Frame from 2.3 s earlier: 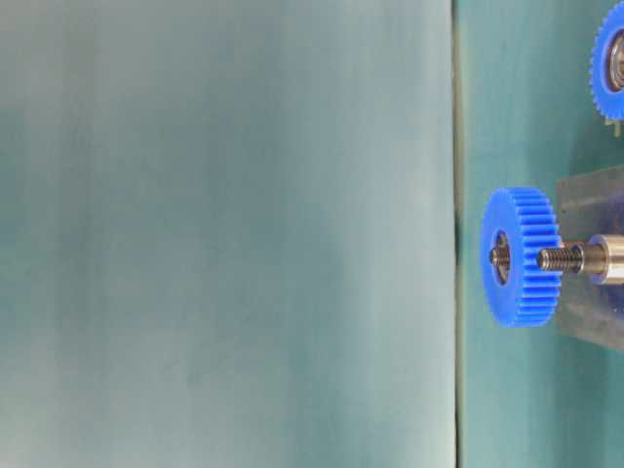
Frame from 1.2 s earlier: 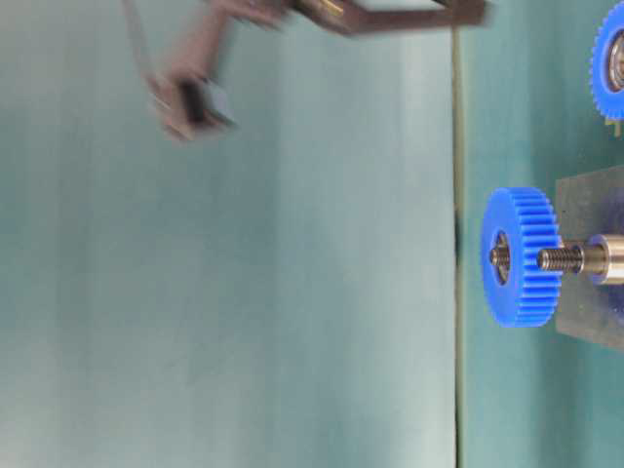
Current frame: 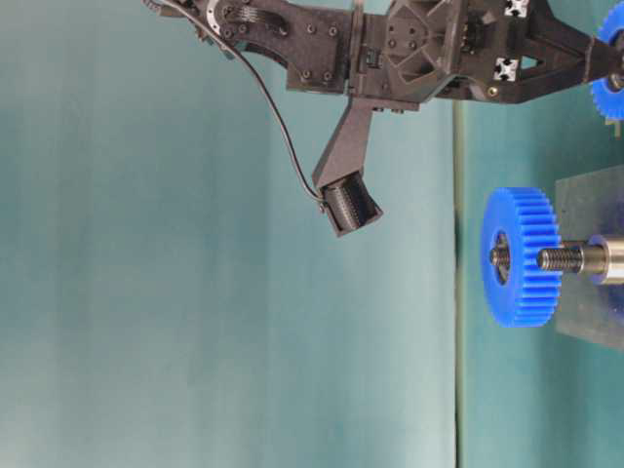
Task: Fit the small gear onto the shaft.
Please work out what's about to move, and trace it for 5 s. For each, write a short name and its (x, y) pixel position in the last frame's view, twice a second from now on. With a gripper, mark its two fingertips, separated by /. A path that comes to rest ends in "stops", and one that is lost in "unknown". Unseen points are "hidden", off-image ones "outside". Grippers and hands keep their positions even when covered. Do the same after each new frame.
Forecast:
small blue gear: (618, 60) (618, 60) (617, 58) (481, 137) (520, 233) (545, 254) (548, 256) (563, 258) (571, 259) stops
black robot gripper: (618, 60)/(612, 58) (622, 59)/(622, 57) (622, 57)/(620, 57) (466, 135)/(460, 131) (499, 235)/(492, 230) (524, 252)/(515, 247) (527, 254)/(519, 249) (531, 257)/(512, 241) (508, 241)/(495, 215) (455, 197)/(475, 163) (512, 188)/(562, 144)

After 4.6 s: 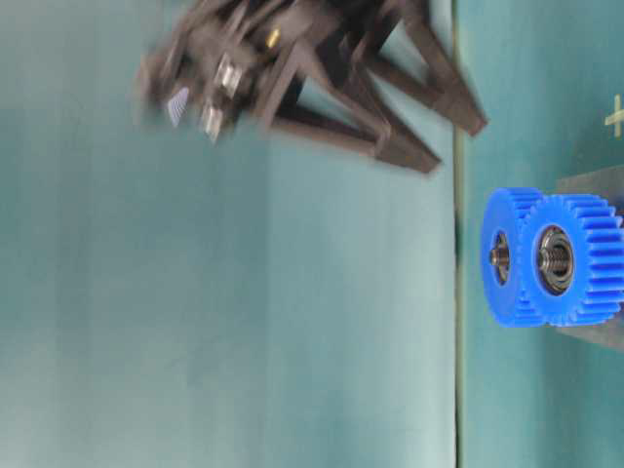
black robot gripper: (435, 168)/(482, 129) (541, 196)/(591, 150) (555, 234)/(610, 191) (564, 212)/(607, 182) (567, 210)/(596, 192) (563, 230)/(588, 217) (549, 224)/(594, 204) (526, 211)/(607, 175) (507, 214)/(593, 172) (541, 239)/(616, 190) (554, 234)/(615, 192)

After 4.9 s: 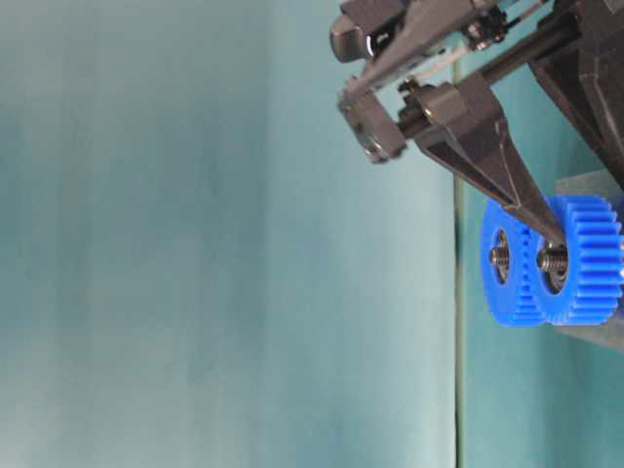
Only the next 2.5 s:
black robot gripper: (563, 243)/(622, 199) (504, 188)/(568, 153) (458, 142)/(519, 117) (450, 116)/(497, 104) (470, 102)/(494, 104) (488, 89)/(490, 104)

